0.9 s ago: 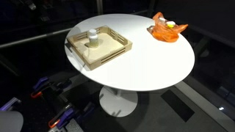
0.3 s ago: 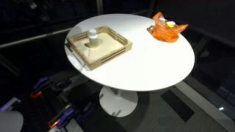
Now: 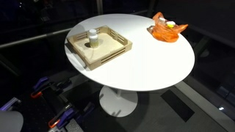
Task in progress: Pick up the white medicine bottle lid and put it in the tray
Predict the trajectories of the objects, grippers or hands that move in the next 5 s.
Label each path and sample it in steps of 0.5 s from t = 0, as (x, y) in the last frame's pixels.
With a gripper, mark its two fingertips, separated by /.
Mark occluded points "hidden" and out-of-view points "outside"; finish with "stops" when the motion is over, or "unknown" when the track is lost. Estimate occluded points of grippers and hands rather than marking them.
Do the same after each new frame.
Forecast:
gripper: (44, 10)/(36, 11) outside/(45, 0) (72, 1)/outside (84, 4)/outside (85, 4)/outside (90, 13)/(80, 8) (93, 27)/(84, 21) (94, 33)/(86, 27) (96, 34)/(87, 28) (95, 34)/(89, 29) (95, 33)/(91, 30)

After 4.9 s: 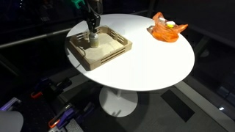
white medicine bottle lid: (93, 32) (94, 32) (93, 30) (94, 28) (102, 30) (108, 37) (109, 44) (109, 48) stops
gripper: (95, 33)/(91, 30) (95, 33)/(92, 30) (94, 31)/(91, 28) (94, 29)/(92, 26) (103, 32)/(102, 28) (109, 39)/(107, 35) (111, 46)/(109, 42) (111, 50)/(109, 46) (111, 49)/(107, 43) (108, 37)/(101, 29) (94, 19)/(85, 13)

